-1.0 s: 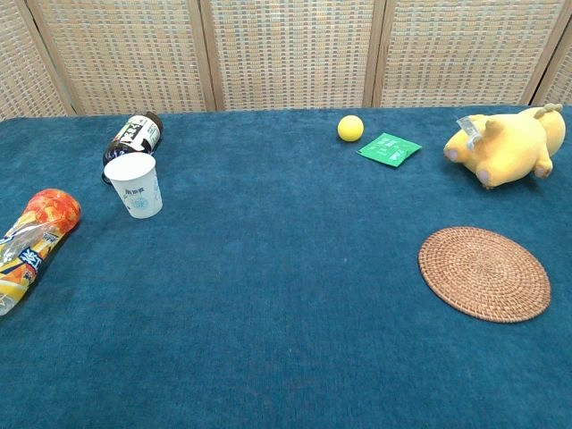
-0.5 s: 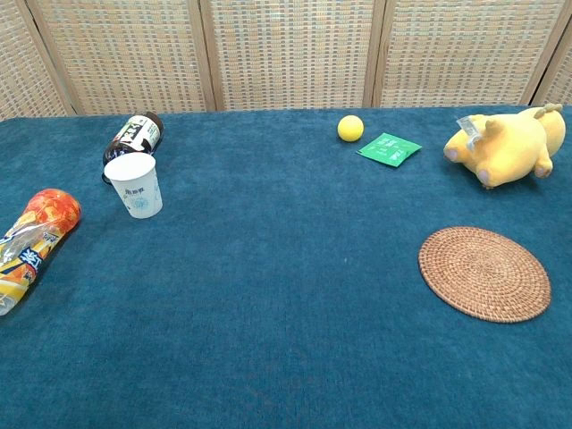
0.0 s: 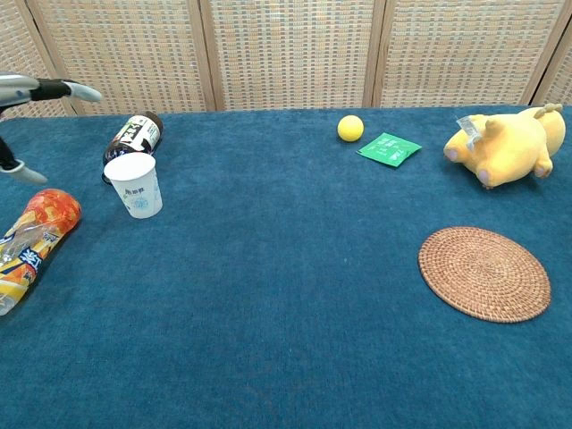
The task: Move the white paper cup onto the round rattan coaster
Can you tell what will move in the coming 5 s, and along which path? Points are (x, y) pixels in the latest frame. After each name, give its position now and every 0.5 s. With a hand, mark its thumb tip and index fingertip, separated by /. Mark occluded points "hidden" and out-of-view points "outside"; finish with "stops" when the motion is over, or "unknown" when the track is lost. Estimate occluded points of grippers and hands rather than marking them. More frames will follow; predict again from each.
white paper cup: (135, 185) (135, 185) (129, 181) (198, 166) (294, 219) (316, 239) stops
left robot hand: (46, 181)/(101, 97) (126, 194)/(180, 129) (139, 198)/(158, 173) (207, 187)/(232, 157) (295, 243)/(338, 209) (281, 242)/(366, 176) (194, 149)/(258, 60) outside outside outside outside
right robot hand: outside outside outside outside outside outside outside outside (497, 230)/(411, 136) (355, 251)/(290, 181) (330, 262)/(287, 215)

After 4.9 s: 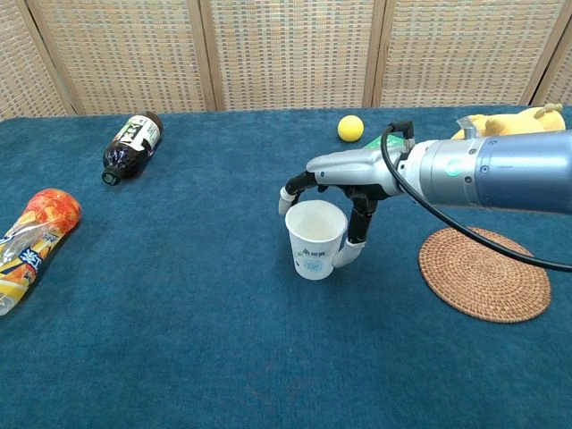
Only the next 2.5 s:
white paper cup: (316, 239) (348, 228) (413, 207) (462, 227) (490, 242) (488, 247)
right robot hand: (334, 265)/(282, 213) (350, 245)/(325, 207) (420, 223)/(391, 183) (473, 245)/(434, 206) (512, 255)/(453, 197) (524, 248)/(442, 162)

